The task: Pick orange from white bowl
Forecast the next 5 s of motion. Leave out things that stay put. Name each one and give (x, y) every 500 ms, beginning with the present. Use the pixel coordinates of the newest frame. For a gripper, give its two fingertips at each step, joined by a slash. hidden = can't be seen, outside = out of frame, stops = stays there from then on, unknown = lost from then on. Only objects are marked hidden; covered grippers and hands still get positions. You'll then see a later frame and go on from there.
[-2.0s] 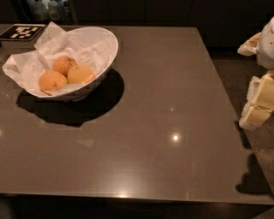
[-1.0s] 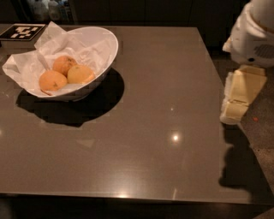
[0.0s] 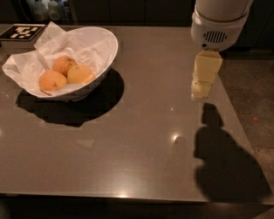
robot gripper: (199, 99)/(201, 36) (179, 93)/(182, 28) (158, 85)/(161, 21) (137, 81)/(139, 19) (116, 82)/(114, 22) (108, 80)/(107, 21) (90, 80)/(89, 22) (84, 80)/(86, 24) (81, 80)/(86, 27) (78, 79)/(88, 31) (77, 79)/(91, 35)

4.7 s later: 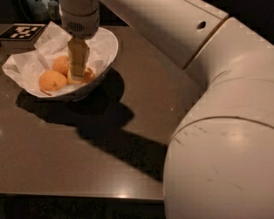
robot gripper: (77, 79)/(89, 32) (77, 79)/(91, 37) (78, 79)/(94, 43) (79, 81)/(95, 50) (80, 84)/(94, 59) (80, 85)/(93, 65) (78, 85)/(91, 67) (76, 85)/(88, 68) (75, 85)/(86, 68) stops

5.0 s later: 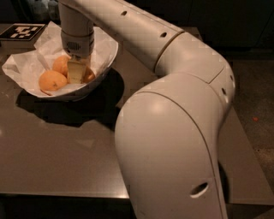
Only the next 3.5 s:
yellowish orange: (81, 76) (78, 74) (76, 71) (75, 69) (73, 69) (71, 68) (72, 67) (73, 65)
robot gripper: (75, 85)/(85, 68) (72, 85)/(82, 65) (70, 83)/(79, 61) (70, 81)/(78, 58) (69, 80)/(77, 57) (67, 80)/(75, 55) (65, 80)/(77, 53) (64, 80)/(80, 51)

